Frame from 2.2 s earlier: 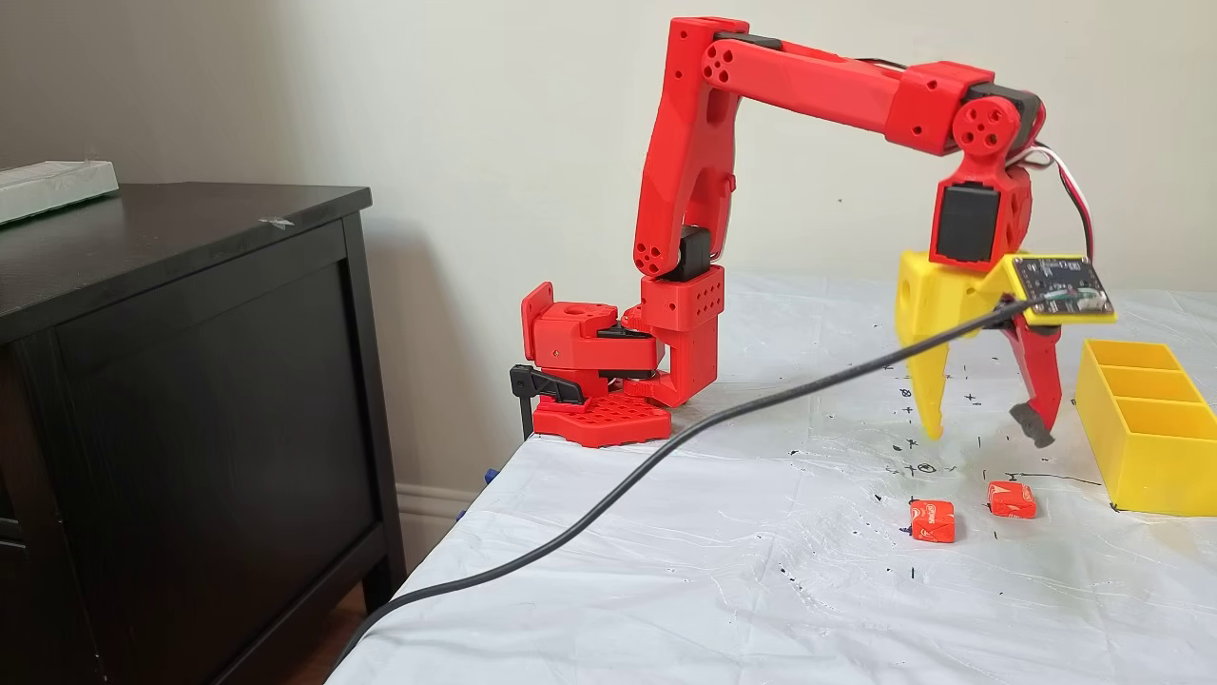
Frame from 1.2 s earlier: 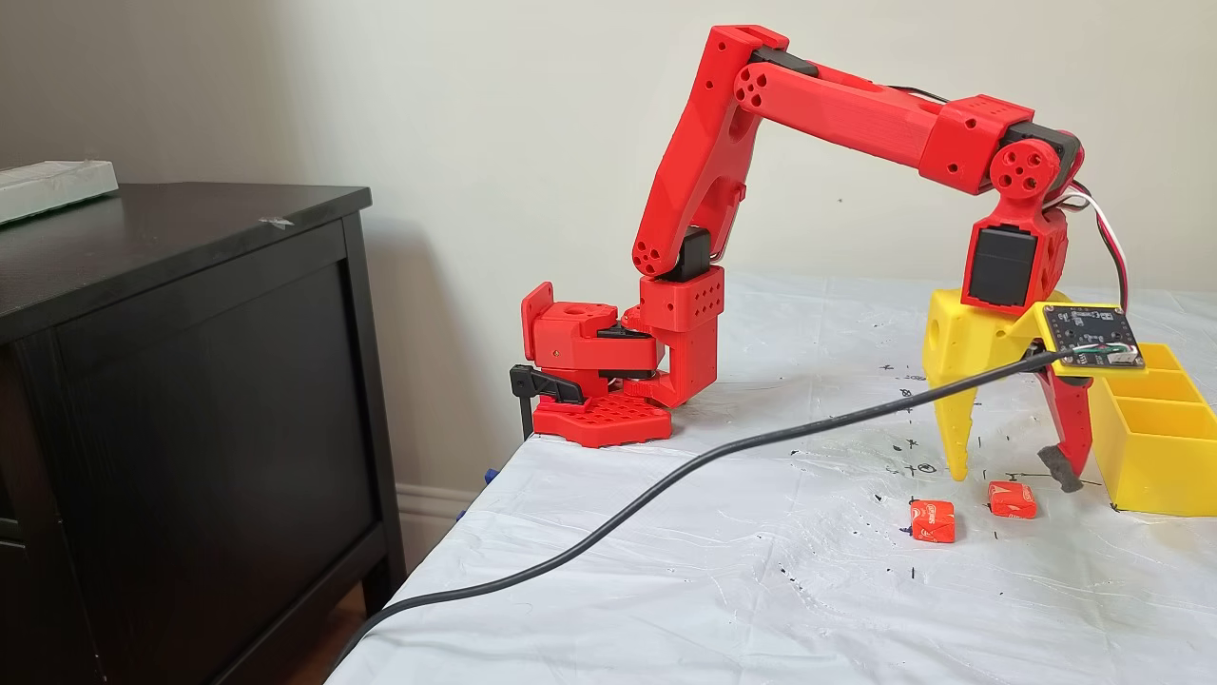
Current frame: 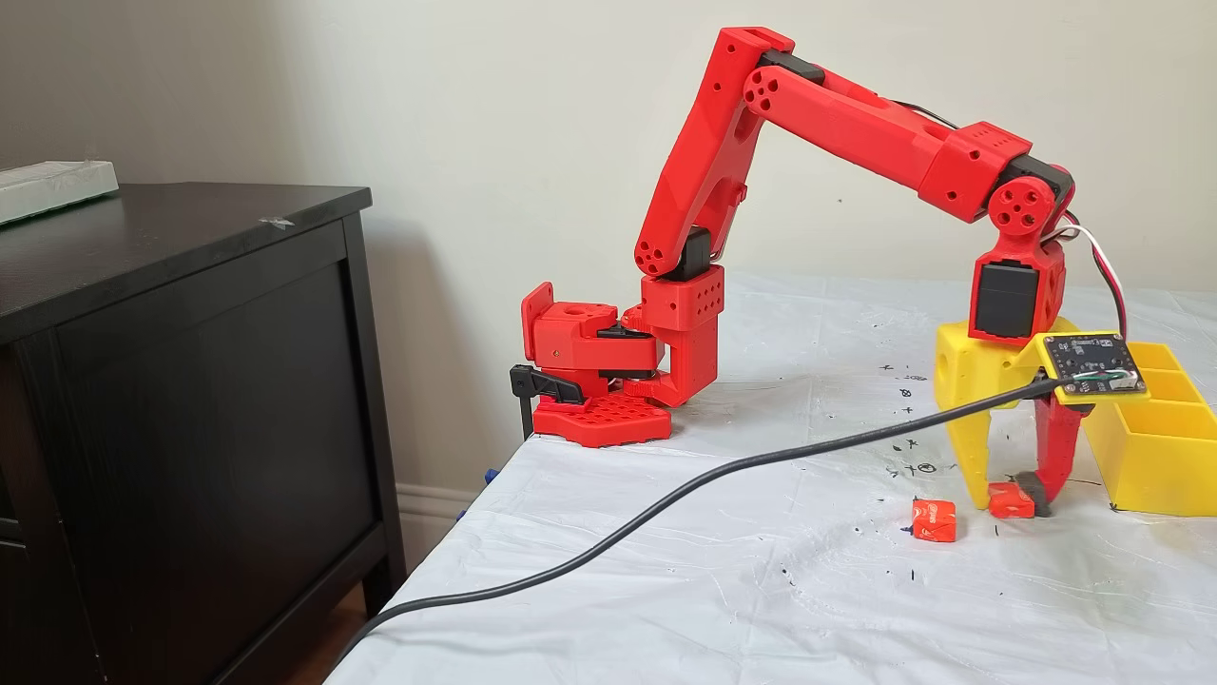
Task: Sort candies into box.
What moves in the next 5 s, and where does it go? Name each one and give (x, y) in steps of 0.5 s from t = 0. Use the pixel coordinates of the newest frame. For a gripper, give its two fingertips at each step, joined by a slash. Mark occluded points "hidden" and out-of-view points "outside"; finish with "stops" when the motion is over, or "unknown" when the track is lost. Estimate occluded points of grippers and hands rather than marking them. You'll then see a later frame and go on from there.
red wrapped candy: (1012, 499) (1018, 409) (1029, 314) (1103, 280) (1127, 306) (1150, 333) hidden hidden hidden hidden hidden
yellow and red gripper: (981, 506)/(1044, 514) (990, 418)/(1048, 420) (1002, 325)/(1057, 320) (1078, 293)/(1131, 282) (1102, 319)/(1156, 309) (1126, 344)/(1181, 337) (1126, 349)/(1210, 326) (1120, 350)/(1215, 310) (1064, 379)/(1140, 349) (996, 415)/(1045, 402) (928, 451)/(949, 455)

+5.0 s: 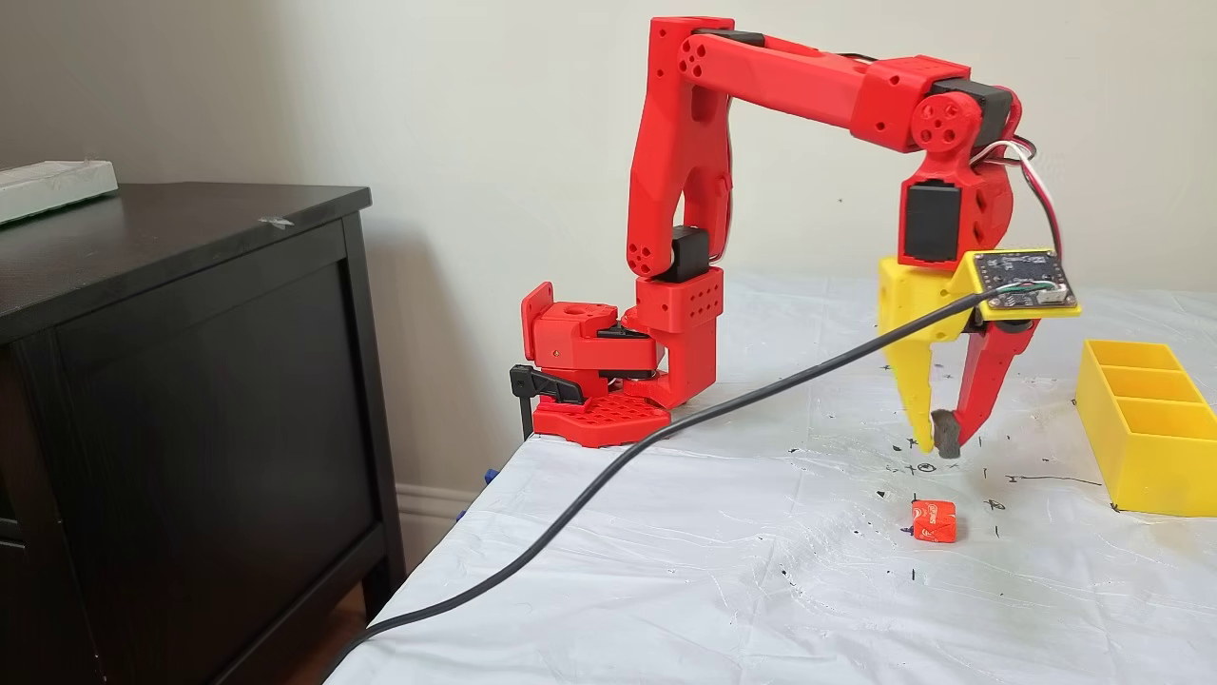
red wrapped candy: (932, 519) (932, 519) (932, 519) (932, 520) (933, 521) (938, 521) (964, 502) (1051, 408) (1137, 314) (1175, 356) (1176, 381)
yellow and red gripper: (928, 451)/(949, 455) (888, 470)/(993, 481) (877, 495)/(985, 510) (884, 508)/(984, 522) (891, 521)/(982, 533) (904, 530)/(979, 540) (938, 514)/(994, 520) (1025, 423)/(1084, 420) (1112, 331)/(1175, 320) (1150, 372)/(1205, 358) (1151, 394)/(1207, 387)

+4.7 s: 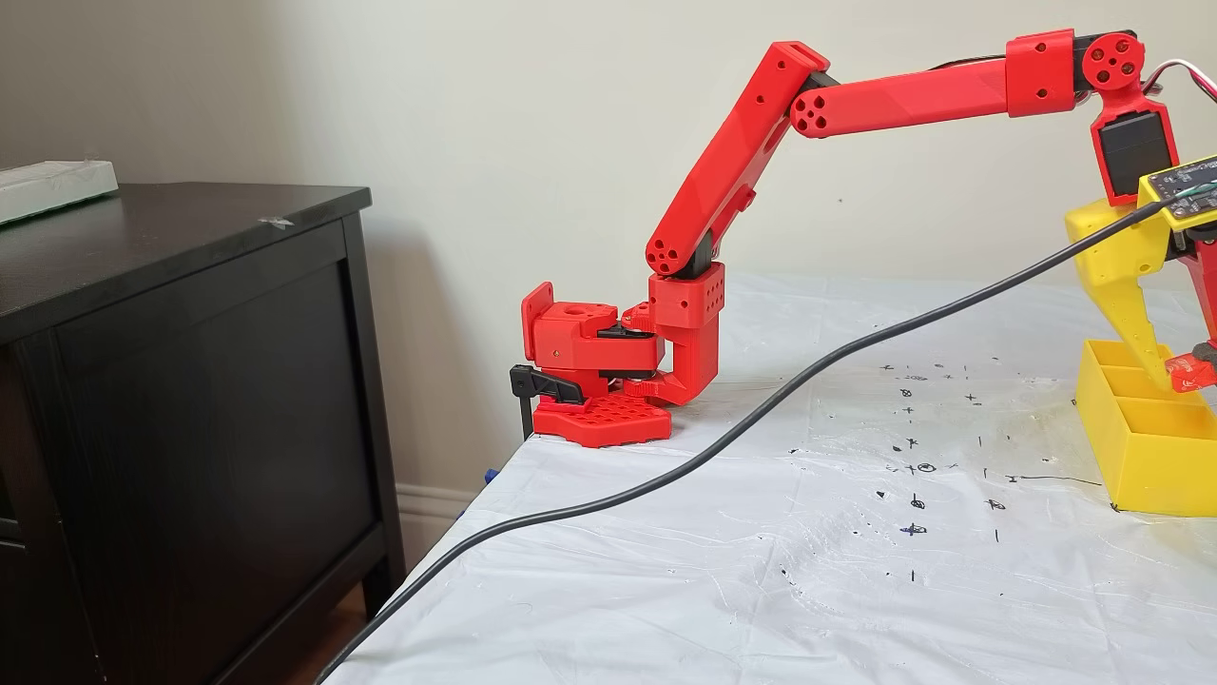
red wrapped candy: (1190, 373) (1167, 387) (1166, 392) hidden hidden hidden hidden hidden hidden hidden hidden
yellow and red gripper: (1166, 388)/(1215, 373) (1142, 398)/(1200, 397) (1139, 400)/(1199, 401) (1140, 401)/(1211, 365) (1138, 392)/(1215, 358) (1087, 353)/(1128, 344) (954, 340)/(967, 336) (854, 381)/(864, 376) (837, 403)/(846, 398) (832, 400)/(841, 393) (809, 384)/(816, 375)

